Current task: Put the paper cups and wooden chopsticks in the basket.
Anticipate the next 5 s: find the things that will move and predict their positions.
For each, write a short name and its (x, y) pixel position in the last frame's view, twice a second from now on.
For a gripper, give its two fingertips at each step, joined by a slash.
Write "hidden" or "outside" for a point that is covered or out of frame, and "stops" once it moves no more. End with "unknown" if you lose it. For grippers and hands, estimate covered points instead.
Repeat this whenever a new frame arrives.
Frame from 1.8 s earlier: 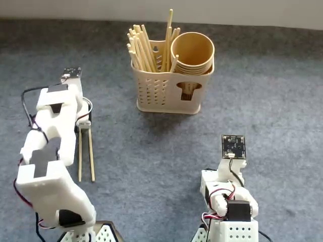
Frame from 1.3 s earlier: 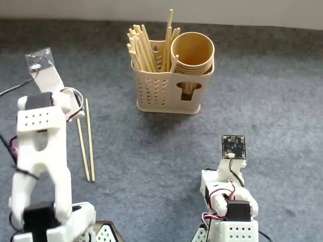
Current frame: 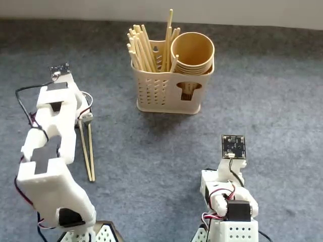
wooden chopstick: (83, 139) (83, 141) (81, 137) (81, 105) (100, 47) (133, 15) (144, 25) (150, 42) (154, 50) stops
wooden chopstick: (91, 140) (96, 138) (100, 136) stops
left gripper: (76, 127)/(87, 125) (76, 129)/(84, 127) (75, 125)/(80, 124) (74, 90)/(78, 88) (94, 34)/(99, 32) (126, 2)/(130, 1) (135, 5)/(140, 3) (132, 10)/(138, 8) (121, 31)/(127, 29) (104, 74)/(112, 72) (87, 117)/(98, 115)

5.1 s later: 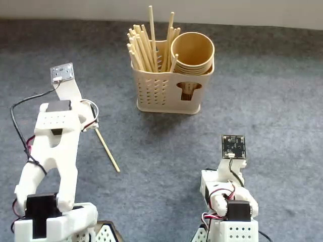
wooden chopstick: (100, 136) (100, 136) (100, 137) (95, 138) (90, 140) (88, 138) (78, 99) (65, 40) (101, 35) (140, 46) (144, 63)
left gripper: (84, 126)/(95, 124) (85, 125)/(97, 122) (88, 126)/(95, 124) (85, 126)/(91, 124) (81, 127)/(86, 125) (78, 125)/(82, 123) (66, 88)/(70, 85) (49, 30)/(54, 27) (86, 15)/(91, 13) (128, 18)/(135, 17) (133, 28)/(141, 29)

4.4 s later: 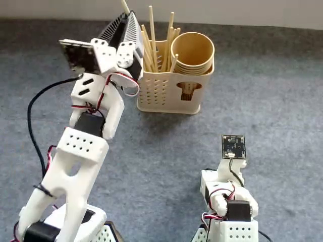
wooden chopstick: (139, 41) (144, 62) (144, 67) stops
left gripper: (126, 14)/(132, 12) (134, 30)/(142, 31) (128, 23)/(132, 23) (114, 41)/(118, 41) (100, 74)/(104, 75) (93, 107)/(97, 107) (96, 137)/(100, 137) (94, 170)/(98, 170) stops

